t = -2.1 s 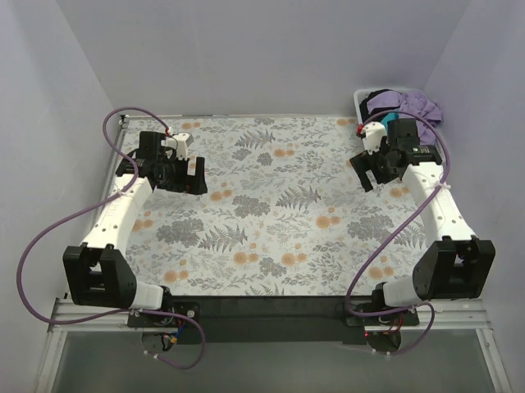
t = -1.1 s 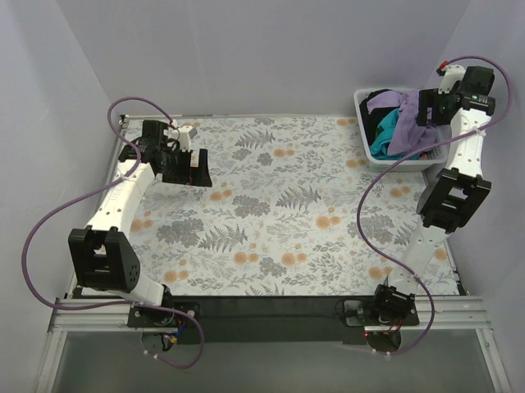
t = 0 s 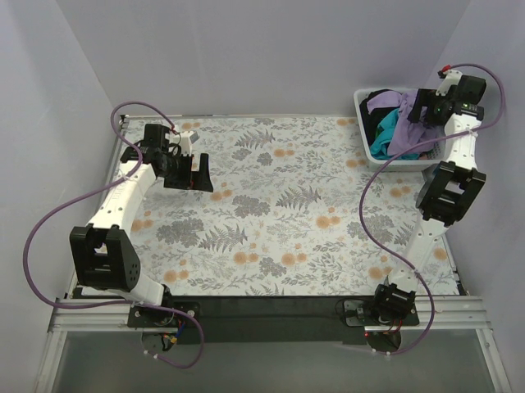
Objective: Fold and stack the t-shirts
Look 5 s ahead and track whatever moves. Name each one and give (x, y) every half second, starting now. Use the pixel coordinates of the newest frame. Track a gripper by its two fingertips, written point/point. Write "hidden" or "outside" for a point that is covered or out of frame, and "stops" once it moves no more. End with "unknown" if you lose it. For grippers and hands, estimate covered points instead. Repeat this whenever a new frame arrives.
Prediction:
purple t-shirt: (411, 120) (415, 117) (424, 104) (417, 90) (379, 85) (341, 80) (289, 159) (275, 201) stops
robot's left gripper: (189, 188)/(213, 190) (189, 191)/(214, 192) (190, 191)/(214, 192) (192, 190)/(216, 190) (192, 191)/(216, 190) (177, 186)/(199, 179) (179, 190)/(199, 182) (182, 191)/(201, 190) (257, 210)/(268, 230) (271, 230)/(279, 252) (267, 232)/(268, 234)
robot's right gripper: (410, 117)/(433, 118) (421, 113)/(421, 113) (456, 66)/(456, 66) outside outside (366, 0)/(366, 0) (287, 102)/(287, 102) (299, 184)/(317, 171) (324, 215)/(334, 212) (314, 217)/(324, 215) (311, 213)/(311, 213)

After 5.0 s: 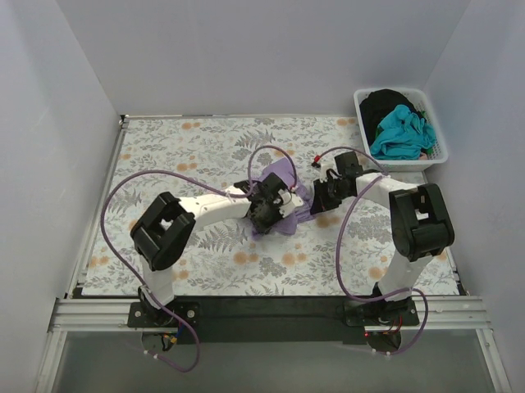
purple t-shirt: (276, 199) (272, 167) (249, 198) (249, 210) (249, 210) (250, 213) (256, 220) (262, 226) stops
robot's left gripper: (265, 230)/(266, 231) (174, 142)/(175, 142) (160, 239)/(162, 239) (158, 173)/(179, 177) (225, 163)/(239, 169) (223, 177)/(224, 178) (204, 230)/(204, 231) (199, 236)/(199, 237) (201, 231)/(202, 233) (202, 200)/(203, 201) (199, 242)/(199, 243)
robot's right gripper: (312, 211)/(312, 211) (352, 139)/(352, 139) (355, 212)/(355, 212) (354, 217)/(354, 217) (353, 214)/(353, 214) (358, 250)/(367, 235) (357, 207)/(366, 200) (346, 217)/(350, 213) (353, 226)/(357, 222) (358, 210)/(358, 210) (363, 204)/(367, 199)

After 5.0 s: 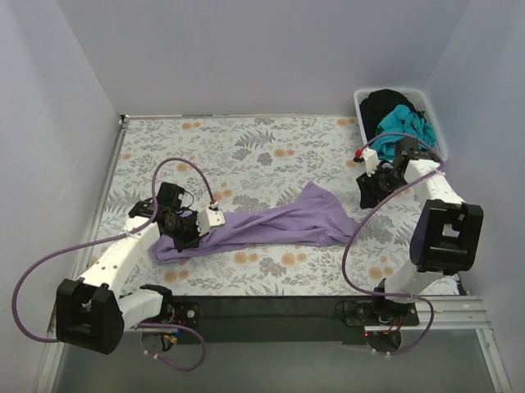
purple t-shirt: (261, 227) (261, 227) (261, 227) (272, 223) (284, 219) (280, 222) (279, 222) (279, 222) (274, 214) (265, 167) (264, 131)
robot's left gripper: (197, 244)/(198, 246) (196, 242)/(197, 244) (197, 240)/(197, 242) (199, 203)/(199, 204) (191, 243)/(193, 260) (204, 213)/(210, 225) (203, 233)/(209, 241) (205, 231)/(211, 237) (208, 228)/(209, 229) (159, 101)/(161, 102) (77, 54)/(81, 54)
robot's right gripper: (360, 206)/(367, 200) (349, 223)/(355, 218) (345, 228)/(351, 223) (358, 204)/(358, 204) (371, 206)/(371, 206) (369, 210)/(369, 210) (369, 212)/(369, 212) (368, 213)/(368, 213) (369, 210)/(369, 210) (400, 87)/(400, 87) (443, 65)/(443, 65)

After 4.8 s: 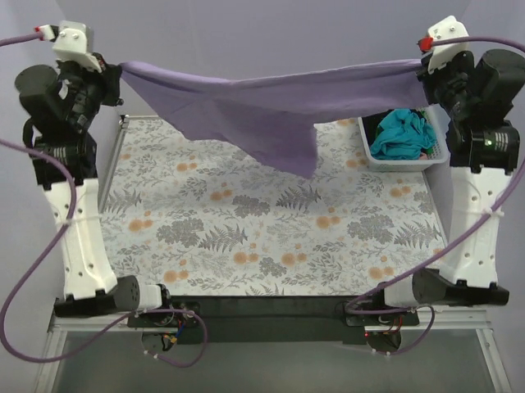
purple t-shirt: (267, 109) (258, 174) (241, 222) (243, 225) (243, 225) (243, 225) (243, 225) (244, 224) (250, 214) (272, 164) (250, 137)
robot's left gripper: (115, 65)/(117, 65) (81, 99)/(84, 99) (150, 174)/(152, 174) (156, 180)/(158, 180) (157, 178)/(159, 179) (158, 178)/(159, 178) (158, 178)/(160, 179) (158, 178)/(160, 179) (158, 176)/(160, 176) (127, 85)/(129, 86) outside
robot's right gripper: (428, 65)/(428, 65) (393, 130)/(393, 130) (354, 217)/(354, 217) (356, 234)/(364, 223) (352, 227)/(357, 221) (352, 224)/(357, 218) (354, 226)/(357, 221) (354, 228)/(358, 222) (357, 221)/(357, 221) (398, 87)/(398, 87) (507, 98)/(507, 98)

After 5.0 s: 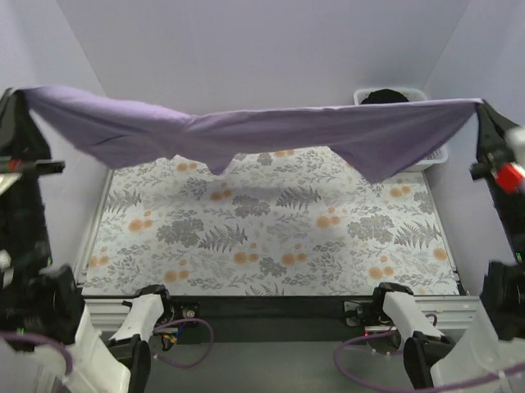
purple t-shirt: (249, 132) (271, 211) (273, 228) (269, 212) (259, 195) (258, 208) (261, 219) (254, 220) (256, 206) (258, 192) (262, 189)
robot's left gripper: (9, 82)/(14, 82) (38, 78)/(42, 78) (146, 153)/(148, 154) (156, 147)/(157, 148) (163, 135)/(165, 136) (175, 161)/(176, 161) (196, 225)/(197, 226) (169, 223)/(170, 224) (161, 146)/(162, 147) (158, 111)/(160, 111) (172, 120)/(173, 120)
robot's right gripper: (479, 95)/(479, 95) (460, 69)/(460, 69) (354, 139)/(354, 139) (341, 123)/(341, 123) (340, 120)/(340, 120) (345, 142)/(345, 142) (336, 192)/(336, 192) (342, 206)/(342, 206) (344, 127)/(344, 127) (346, 111)/(346, 111) (346, 116)/(346, 116)

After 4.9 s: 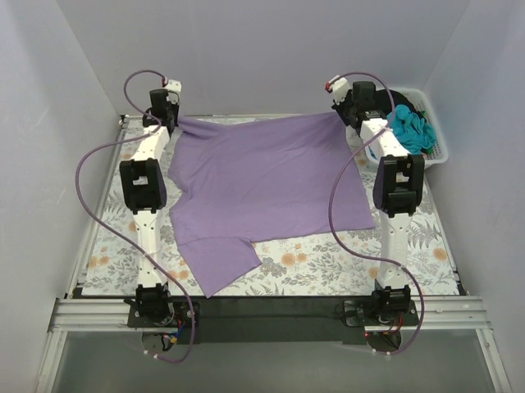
purple t-shirt: (262, 188) (262, 190) (262, 191) (264, 206) stops
robot's left gripper: (168, 116)/(169, 117) (169, 127)/(170, 127) (155, 119)/(157, 120) (173, 204)/(174, 204) (176, 207)/(178, 208) (170, 206)/(189, 213) (170, 158)/(184, 158) (175, 158)/(187, 157) (180, 162)/(185, 162) (167, 166)/(168, 165) (154, 149)/(170, 147)
robot's right gripper: (346, 113)/(346, 113) (347, 120)/(347, 120) (355, 125)/(355, 125) (353, 141)/(353, 141) (353, 144)/(353, 144) (348, 155)/(357, 142) (351, 137)/(355, 133) (337, 153)/(340, 150) (340, 154)/(343, 151) (341, 153)/(344, 150) (334, 150)/(342, 142)

